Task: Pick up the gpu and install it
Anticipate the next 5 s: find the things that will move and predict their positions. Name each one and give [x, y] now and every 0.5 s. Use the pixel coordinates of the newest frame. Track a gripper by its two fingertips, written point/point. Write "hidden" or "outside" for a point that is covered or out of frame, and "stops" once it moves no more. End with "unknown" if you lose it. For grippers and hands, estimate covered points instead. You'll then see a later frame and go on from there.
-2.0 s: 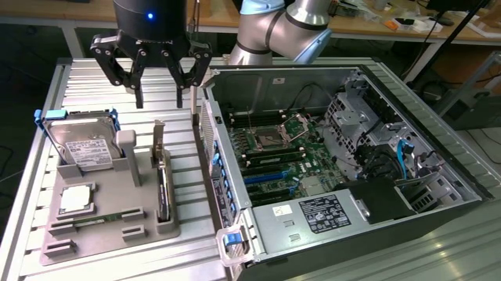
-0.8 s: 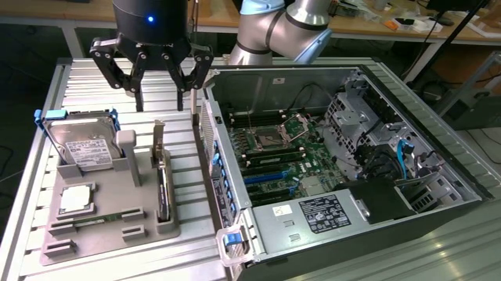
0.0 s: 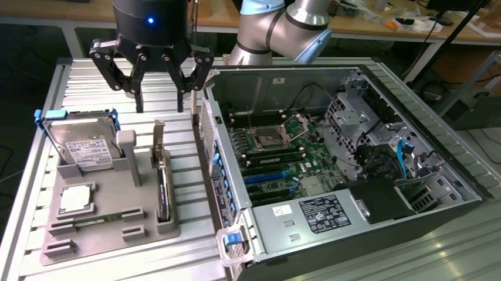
gripper: [139, 112]/[180, 112] [139, 113]/[181, 113] [139, 114]/[181, 113] [139, 115]/[181, 114] [139, 116]/[181, 115] [140, 117]/[181, 116] [140, 118]/[181, 117] [140, 119]/[181, 118] stops

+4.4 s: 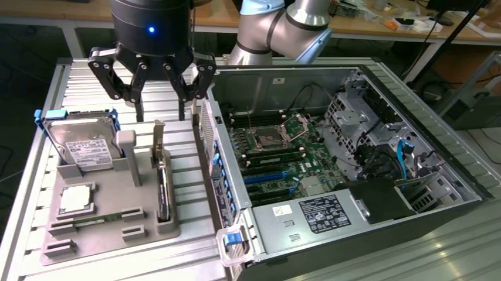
gripper: [140, 121]/[182, 120] [140, 122]/[182, 121] [140, 123]/[182, 122] [140, 125]/[183, 124] [140, 128]/[183, 127] [140, 131]/[184, 130] [140, 134]/[184, 133] [140, 137]/[184, 136] [141, 139]/[185, 138] stops

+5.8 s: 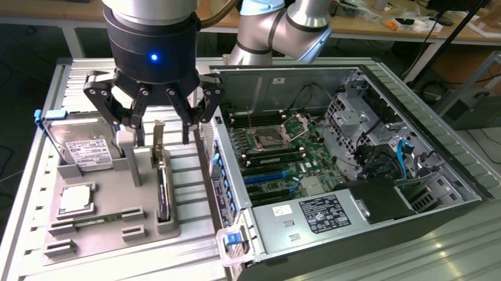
gripper: [141, 145]/[186, 143] [141, 146]/[186, 144] [141, 147]/[186, 145] [142, 149]/[186, 147] [142, 151]/[186, 150] [142, 154]/[186, 152] [142, 157]/[186, 154] [142, 159]/[186, 156] [142, 163]/[186, 160] [142, 166]/[186, 163] [141, 169]/[186, 165]

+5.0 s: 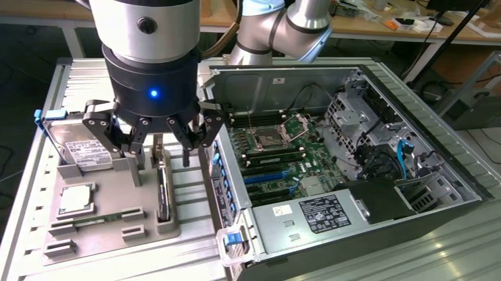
gripper: [141, 169]/[186, 165] [141, 171]/[186, 167] [141, 173]/[186, 169] [141, 174]/[186, 171] [140, 176]/[186, 172] [139, 177]/[186, 173] [139, 178]/[186, 175] [138, 179]/[185, 176] stops

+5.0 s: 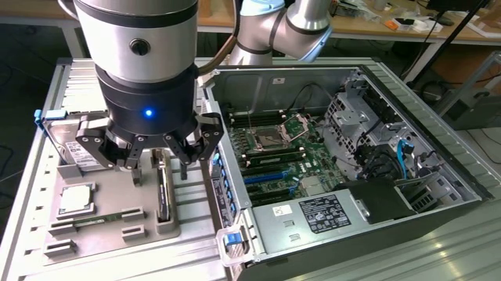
gripper: [136, 183]/[184, 179] [136, 183]/[183, 179] [136, 184]/[183, 180] [135, 185]/[182, 181] [134, 185]/[182, 181] [134, 186]/[182, 182] [134, 186]/[182, 182] [135, 187]/[182, 183] [135, 188]/[182, 183] [134, 190]/[180, 185] [133, 192]/[179, 187]

